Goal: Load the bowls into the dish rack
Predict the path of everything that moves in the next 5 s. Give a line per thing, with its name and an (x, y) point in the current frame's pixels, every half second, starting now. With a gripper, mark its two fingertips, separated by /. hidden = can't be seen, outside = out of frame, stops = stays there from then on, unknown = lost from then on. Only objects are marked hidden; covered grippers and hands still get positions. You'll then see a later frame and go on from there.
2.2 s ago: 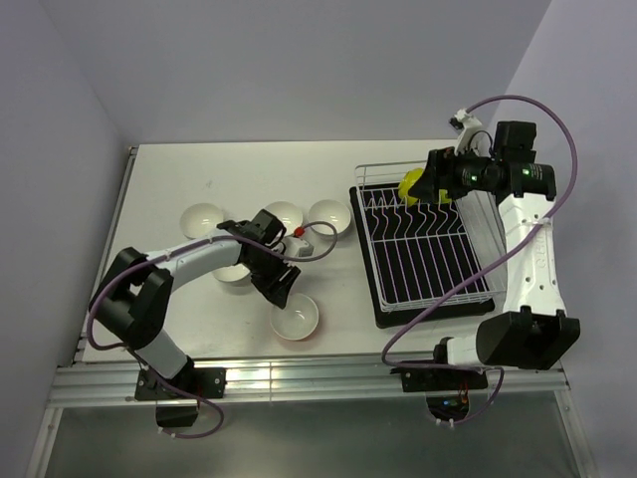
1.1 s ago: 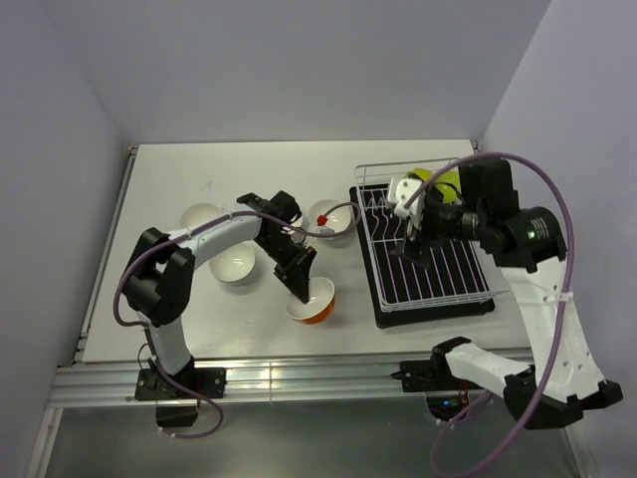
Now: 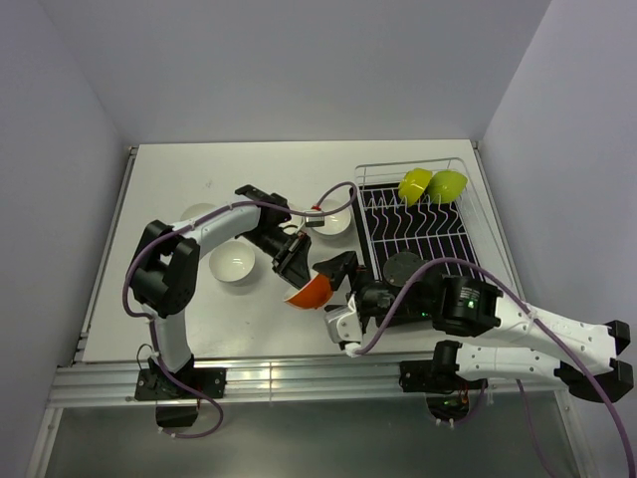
orange bowl with white interior: (310, 290) (309, 290) (308, 292) (310, 296) (313, 301) (321, 254) (380, 188) (394, 175) (393, 179) (392, 187) (391, 194)
robot's left gripper: (313, 294)/(313, 293) (312, 294)/(312, 294) (312, 295)/(312, 294) (312, 294)/(311, 292) (301, 237)/(304, 239) (248, 157)/(266, 166) (246, 170)/(265, 174) (247, 176)/(265, 177) (246, 177)/(265, 177) (246, 181)/(265, 180) (246, 183)/(265, 182)
robot's right gripper: (324, 307)/(313, 268) (323, 298)/(313, 270) (323, 298)/(311, 271) (324, 300)/(312, 275) (329, 308)/(318, 282) (334, 265)/(338, 232) (382, 188)/(403, 184) (392, 169)/(412, 178) (390, 172)/(410, 183) (389, 178)/(409, 189) (388, 184)/(407, 197)

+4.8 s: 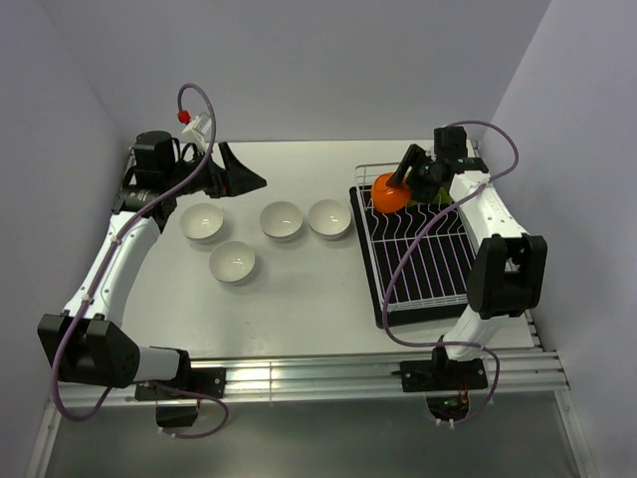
white bowl: (232, 262) (232, 262) (232, 262) (232, 262) (232, 262) (232, 262) (232, 262) (232, 260) (242, 253) (267, 246) (292, 253)
robot's left gripper: (246, 182)/(265, 181) (246, 185)/(265, 183) (246, 187)/(265, 185) (238, 191)/(261, 191) (221, 215)/(246, 227) (215, 250)/(234, 268) (220, 268)/(227, 293) (231, 281)/(231, 295) (245, 282)/(245, 284) (275, 260)/(275, 262) (291, 267)/(290, 268)
robot's right gripper: (389, 184)/(408, 196) (387, 184)/(407, 198) (383, 183)/(407, 199) (383, 180)/(408, 195) (393, 174)/(423, 174) (395, 209)/(422, 195) (386, 228)/(410, 206) (385, 230)/(407, 204) (379, 224)/(398, 196) (374, 229)/(387, 194) (342, 273)/(336, 228)

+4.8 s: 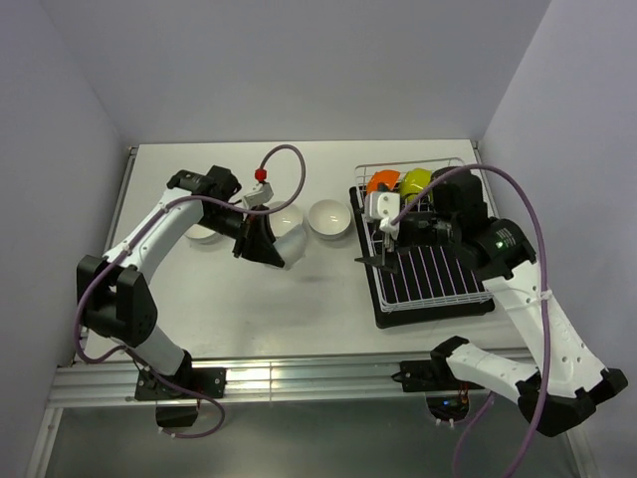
white bowl: (287, 246) (301, 265) (308, 262) (309, 261) (309, 262) (309, 264) (314, 275) (336, 269) (396, 240) (454, 231) (462, 240)
robot's left gripper: (286, 261)/(285, 263) (298, 278)/(297, 280) (306, 277)/(305, 279) (310, 276)/(309, 278) (311, 277)/(310, 278) (316, 271)/(312, 276) (320, 257)/(306, 273) (300, 197)/(300, 224) (298, 182)/(306, 209) (291, 190)/(304, 214) (290, 194)/(303, 216)
robot's right gripper: (354, 258)/(356, 214) (329, 286)/(315, 243) (321, 290)/(309, 248) (322, 289)/(311, 248) (320, 282)/(312, 249) (322, 286)/(314, 252) (330, 291)/(321, 258) (341, 290)/(337, 255) (399, 248)/(416, 224) (452, 229)/(476, 225) (457, 233)/(483, 235)

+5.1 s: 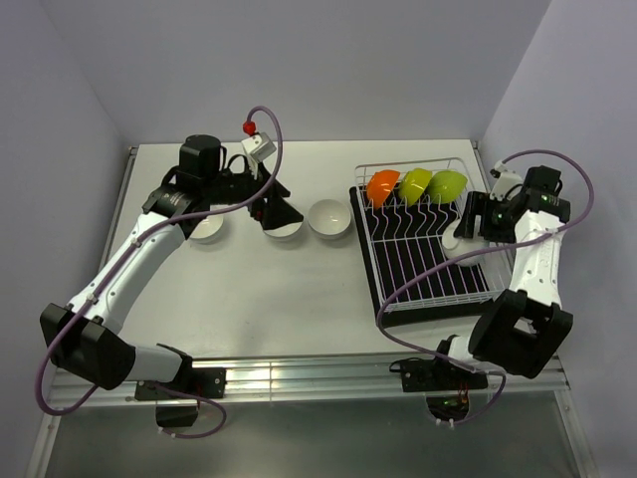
robot's left gripper: (290, 194)/(303, 216) (290, 195)/(304, 216) (291, 196)/(304, 216) (291, 196)/(304, 216) (291, 196)/(304, 217) (291, 196)/(304, 217) (289, 197)/(303, 217) (256, 193)/(283, 203) (212, 207)/(234, 221) (208, 239)/(218, 253) (208, 246)/(209, 249)
robot's right gripper: (456, 234)/(482, 238) (455, 234)/(481, 238) (453, 236)/(479, 241) (454, 235)/(479, 242) (455, 237)/(485, 244) (460, 236)/(494, 242) (463, 230)/(499, 235) (459, 181)/(498, 179) (424, 191)/(460, 180) (421, 195)/(456, 183) (418, 198)/(452, 185)

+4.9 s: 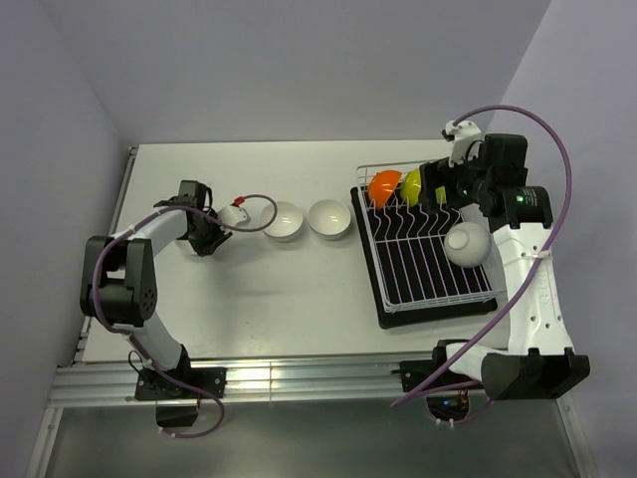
white bowl: (204, 222) (221, 223) (262, 236) (299, 255) (311, 278) (315, 288) (316, 293) (316, 294) (318, 298) (337, 283) (391, 234)
robot's left gripper: (208, 247)/(211, 253) (218, 253)/(219, 255) (270, 258)/(270, 260) (296, 271)/(295, 273) (301, 296)/(299, 298) (303, 303)/(301, 305) (305, 308)/(303, 310) (306, 307)/(302, 311) (316, 286)/(303, 301) (301, 227)/(299, 247) (291, 197)/(302, 217)
robot's right gripper: (419, 197)/(454, 185) (411, 198)/(443, 183) (395, 215)/(419, 184) (373, 262)/(381, 214) (348, 312)/(333, 267) (328, 308)/(312, 266) (328, 308)/(311, 269) (326, 304)/(312, 272) (333, 310)/(319, 277) (344, 301)/(339, 265) (390, 240)/(409, 215)

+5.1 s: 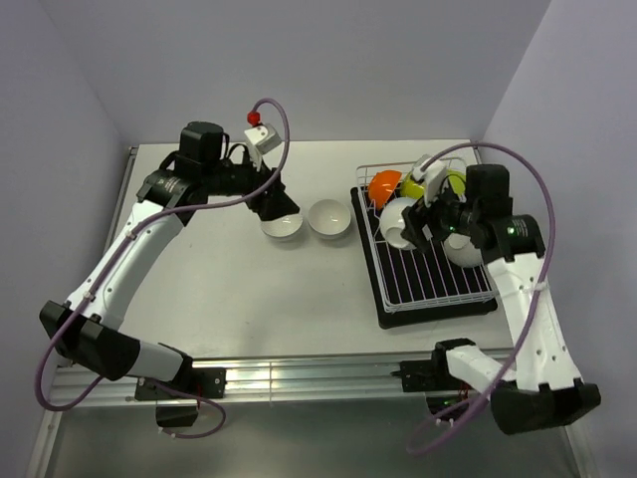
white bowl: (403, 223) (436, 232) (439, 241) (441, 245) stops
robot's left gripper: (284, 187)/(299, 208) (257, 175)/(284, 190) (258, 179)/(285, 193) (258, 178)/(285, 193) (258, 179)/(285, 194) (258, 179)/(285, 194) (259, 184)/(285, 198) (247, 193)/(276, 202) (247, 211)/(272, 216) (256, 220)/(273, 222) (265, 229)/(265, 229)
robot's right gripper: (402, 233)/(424, 211) (432, 228)/(459, 222) (434, 233)/(462, 231) (431, 240)/(460, 238) (431, 238)/(459, 236) (430, 238)/(463, 235) (431, 235)/(466, 232) (438, 208)/(475, 203) (432, 187)/(470, 178) (428, 188)/(465, 173) (401, 206)/(431, 180)

